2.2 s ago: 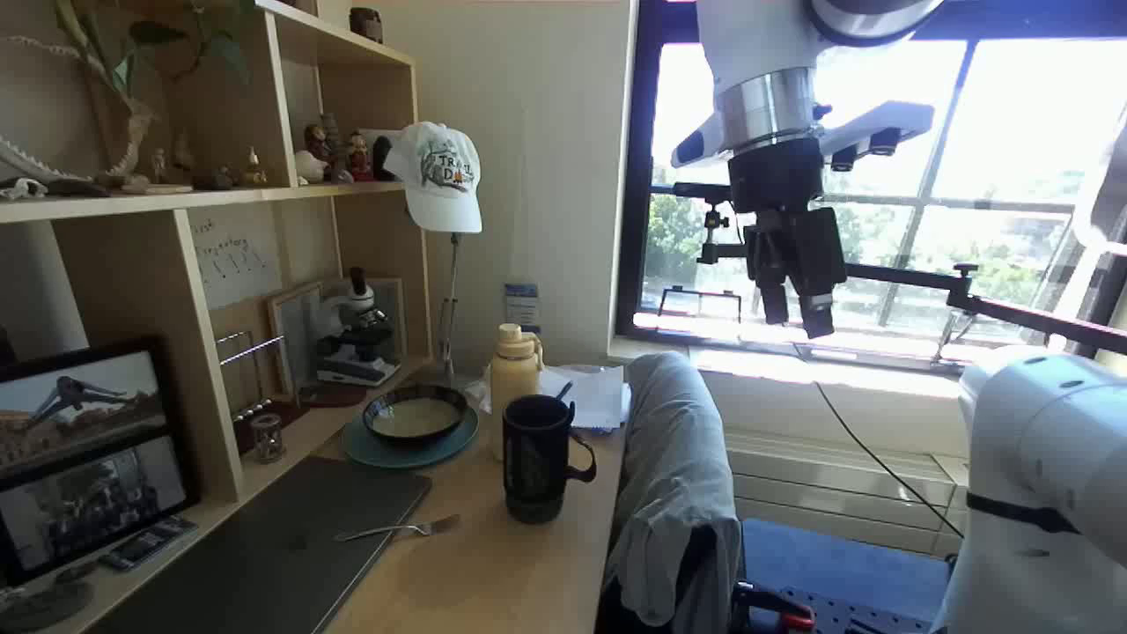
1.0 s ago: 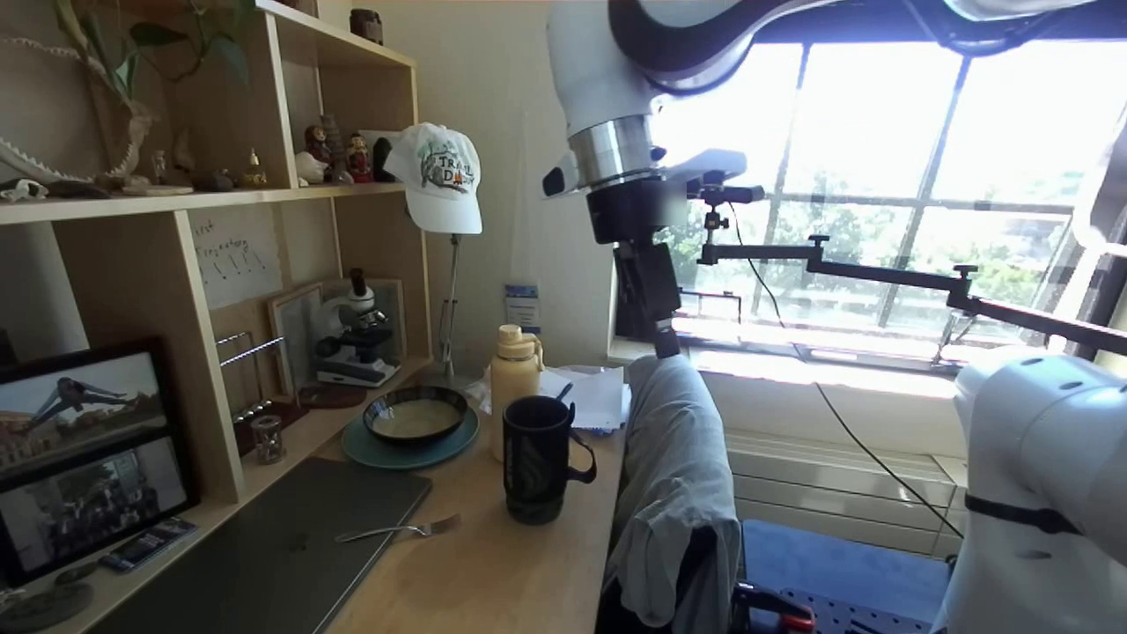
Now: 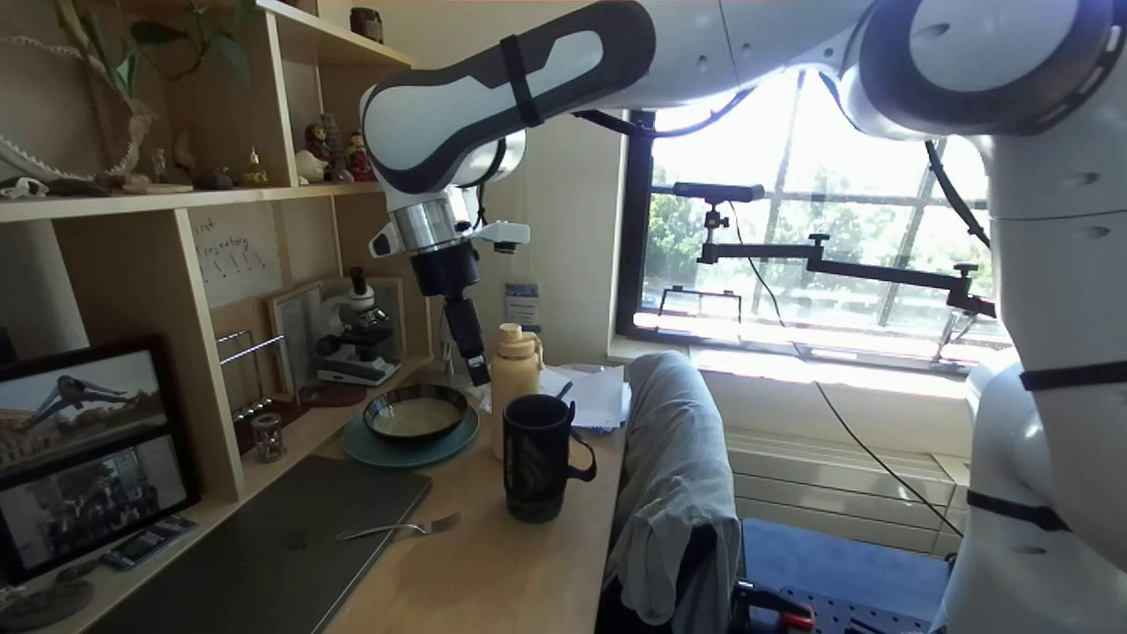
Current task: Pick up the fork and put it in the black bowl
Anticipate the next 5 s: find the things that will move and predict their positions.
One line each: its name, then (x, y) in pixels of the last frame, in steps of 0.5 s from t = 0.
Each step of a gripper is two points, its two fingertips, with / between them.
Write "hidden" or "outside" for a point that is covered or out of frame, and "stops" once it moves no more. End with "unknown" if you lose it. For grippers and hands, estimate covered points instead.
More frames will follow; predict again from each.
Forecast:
gripper: (475, 364)/(482, 383) (438, 388)/(448, 408) (414, 422)/(428, 443) (401, 458)/(416, 479) (389, 486)/(405, 508) (382, 514)/(398, 537) (381, 522)/(396, 545) (380, 524)/(395, 547) (387, 540)/(400, 560) (386, 540)/(399, 559) (388, 552)/(395, 563)

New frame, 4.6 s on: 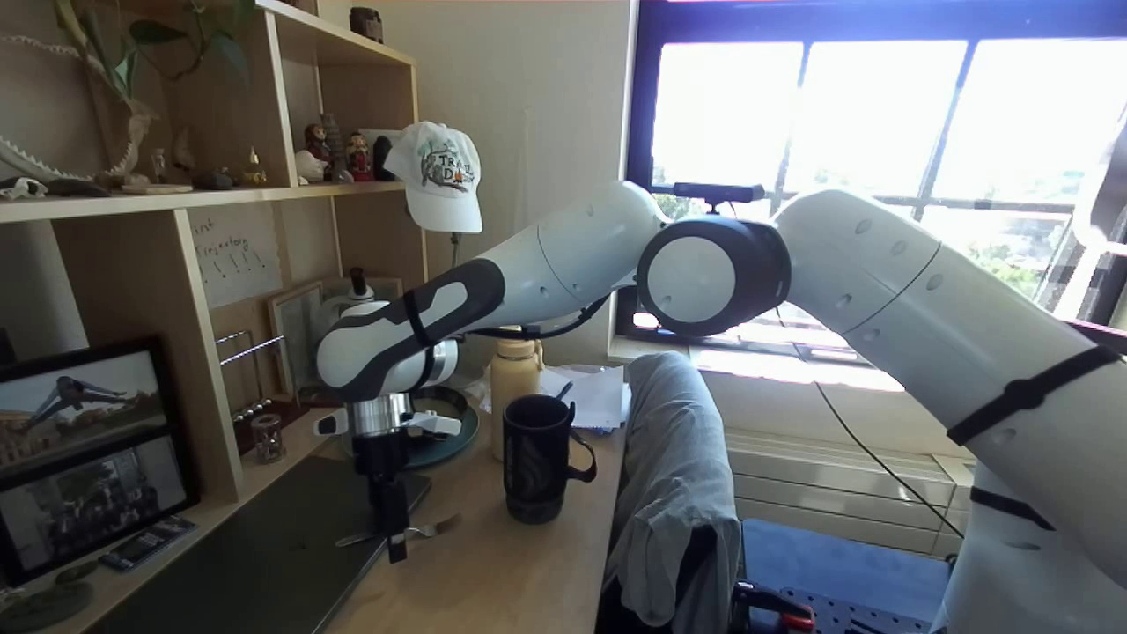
silver fork: (400, 532) (398, 541) (398, 543) (397, 527) (398, 468) (403, 408) (402, 373) (397, 362) (396, 361) (399, 366) (401, 373)
gripper: (386, 541)/(399, 559) (388, 553)/(394, 562) (391, 557)/(391, 558) (388, 549)/(389, 550) (382, 475)/(383, 476) (393, 414)/(394, 414) (394, 377)/(394, 378) (388, 366)/(388, 367) (387, 366)/(388, 366) (392, 379)/(392, 379) (399, 382)/(400, 383)

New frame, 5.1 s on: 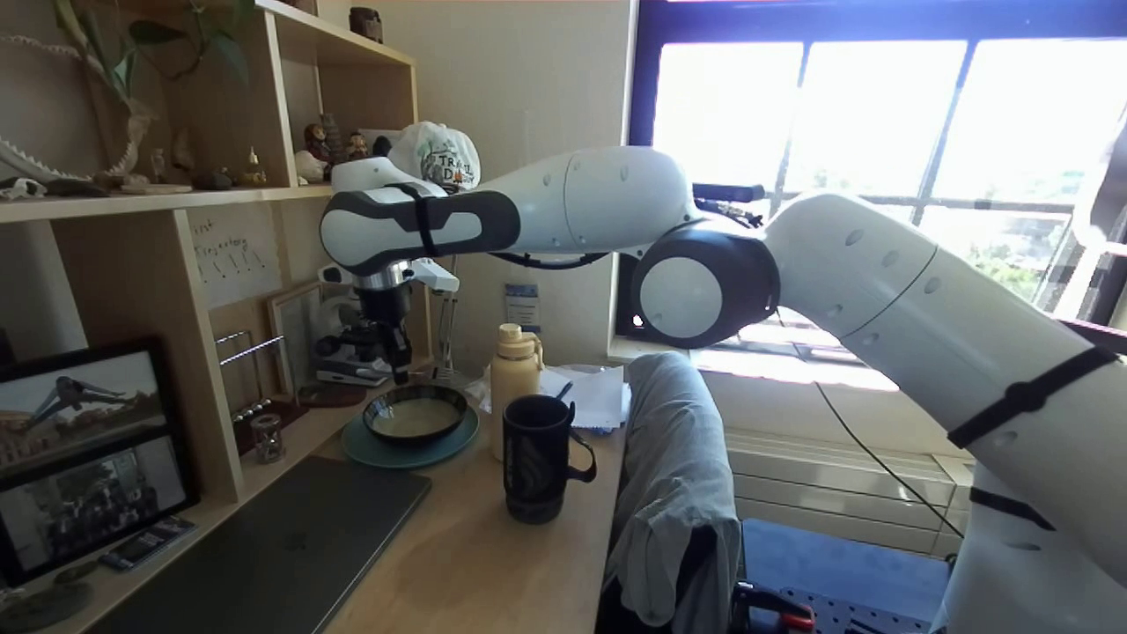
silver fork: (402, 373) (392, 385) (380, 394) (374, 400) (378, 409) (383, 414) (387, 420) (389, 423) (391, 426) stops
gripper: (400, 381)/(401, 382) (391, 392)/(392, 393) (371, 395)/(372, 396) (357, 402)/(358, 403) (363, 412)/(365, 413) (371, 416)/(372, 417) (372, 425)/(373, 426) (376, 431)/(378, 432) (374, 430)/(381, 434) (366, 420)/(391, 436) (351, 390)/(384, 411)

